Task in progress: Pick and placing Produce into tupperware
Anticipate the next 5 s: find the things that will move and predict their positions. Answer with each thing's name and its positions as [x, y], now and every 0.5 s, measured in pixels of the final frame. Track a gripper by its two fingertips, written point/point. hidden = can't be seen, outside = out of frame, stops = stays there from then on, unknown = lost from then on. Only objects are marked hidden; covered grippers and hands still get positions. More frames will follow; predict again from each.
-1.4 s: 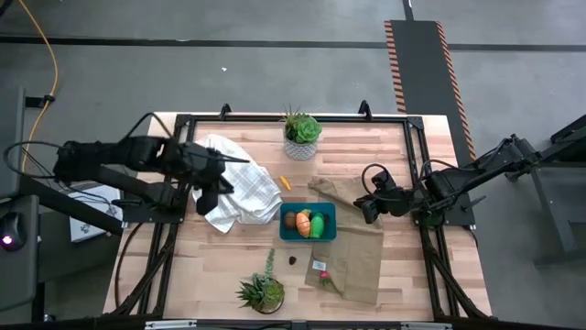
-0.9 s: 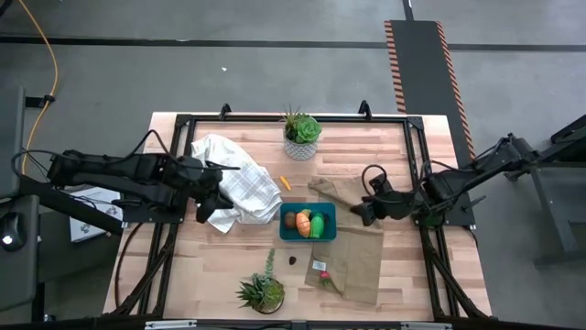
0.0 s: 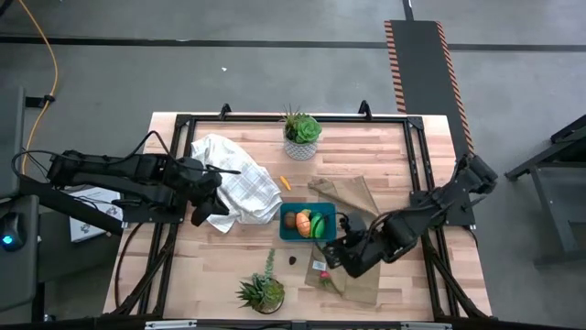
robot's left gripper: [229, 212]/[229, 214] [224, 220]/[224, 222] [220, 228]/[219, 230] [216, 228]/[215, 230] stops
robot's right gripper: [335, 250]/[340, 249] [331, 283]/[338, 280] [323, 280]/[334, 277] [318, 276]/[330, 275] [320, 279]/[332, 277] [320, 275]/[331, 274] [321, 277]/[332, 274] [320, 280]/[330, 278] [321, 280]/[329, 278] [318, 282]/[327, 279] [311, 282]/[320, 279]

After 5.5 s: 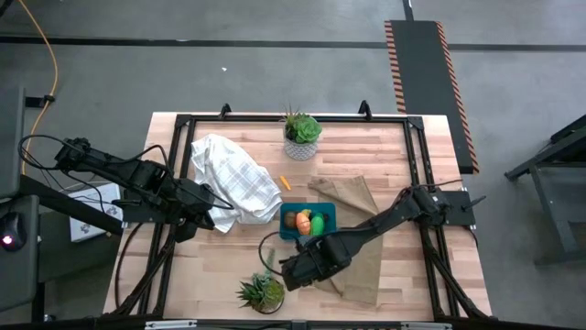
robot's left gripper: [213, 227]/[213, 229] [214, 226]/[213, 229] [216, 224]/[215, 226] [219, 221]/[219, 223] [223, 213]/[223, 215] [227, 209]/[227, 211] [229, 208]/[230, 209] [229, 207]/[230, 209] [232, 211]/[234, 213] [238, 215]/[239, 217] [241, 215]/[242, 217]
robot's right gripper: [307, 277]/[315, 274] [309, 253]/[318, 249] [303, 232]/[311, 227] [304, 210]/[310, 203] [307, 205]/[309, 197] [309, 207]/[310, 198] [311, 208]/[311, 199] [324, 213]/[325, 205] [325, 221]/[327, 213] [319, 222]/[321, 214] [317, 218]/[319, 211]

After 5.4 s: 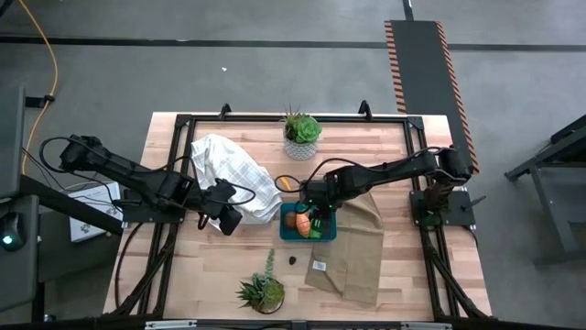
robot's left gripper: [241, 215]/[242, 217] [241, 215]/[242, 217] [240, 215]/[241, 217] [243, 213]/[244, 215] [263, 197]/[263, 200] [256, 162]/[256, 165] [260, 145]/[261, 147] [266, 156]/[267, 158] [270, 162]/[272, 162] [276, 176]/[278, 176] [281, 178]/[283, 178]
robot's right gripper: [317, 216]/[319, 208] [316, 215]/[319, 206] [303, 211]/[306, 201] [313, 174]/[319, 164] [350, 159]/[359, 151] [357, 188]/[365, 181] [346, 203]/[354, 197] [347, 188]/[355, 183] [372, 167]/[379, 161] [380, 165]/[385, 156] [375, 181]/[379, 173]

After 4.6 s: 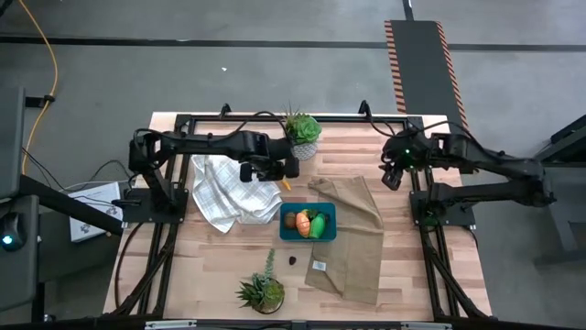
robot's left gripper: [276, 179]/[279, 179] [281, 176]/[284, 175] [288, 176]/[291, 176] [289, 179]/[292, 180] [289, 185]/[290, 187] [280, 176]/[279, 178] [278, 173]/[277, 176] [275, 165]/[274, 167] [281, 172]/[279, 174] [287, 171]/[281, 178] [288, 174]/[283, 180]
robot's right gripper: [379, 167]/[384, 158] [375, 183]/[379, 174] [374, 184]/[377, 176] [374, 184]/[377, 176] [375, 179]/[379, 171] [370, 166]/[378, 163] [369, 160]/[377, 159] stops

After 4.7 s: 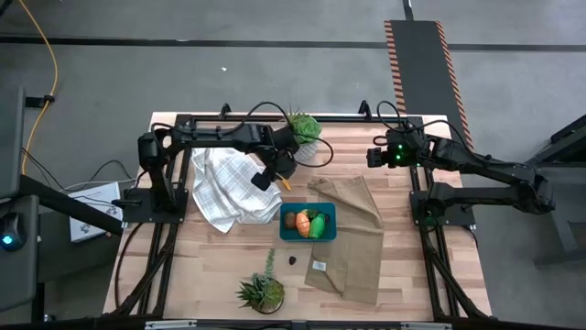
robot's left gripper: [288, 171]/[282, 178] [289, 176]/[285, 182] [287, 180]/[282, 186] [287, 182]/[282, 187] [288, 181]/[283, 187] [287, 181]/[282, 187] [286, 181]/[282, 187] [286, 182]/[282, 187] [284, 183]/[282, 186] stops

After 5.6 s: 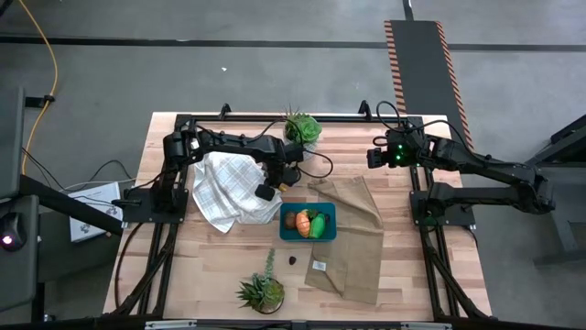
small orange carrot: [282, 186] [284, 183] [297, 176] [298, 179] [290, 194] [293, 204] [307, 203] hidden hidden hidden hidden
robot's left gripper: [277, 186]/[277, 187] [279, 184]/[279, 185] [292, 177]/[292, 177] [294, 180]/[294, 180] [287, 193]/[287, 193] [284, 203]/[284, 204] [304, 205]/[304, 205] [309, 209]/[309, 210] [307, 214]/[307, 215] stops
robot's right gripper: [367, 157]/[375, 156] [367, 157]/[375, 156] [367, 157]/[375, 156] [367, 157]/[375, 156] [367, 157]/[375, 156] [366, 159]/[373, 158] [363, 170]/[369, 167] [363, 179]/[369, 175] stops

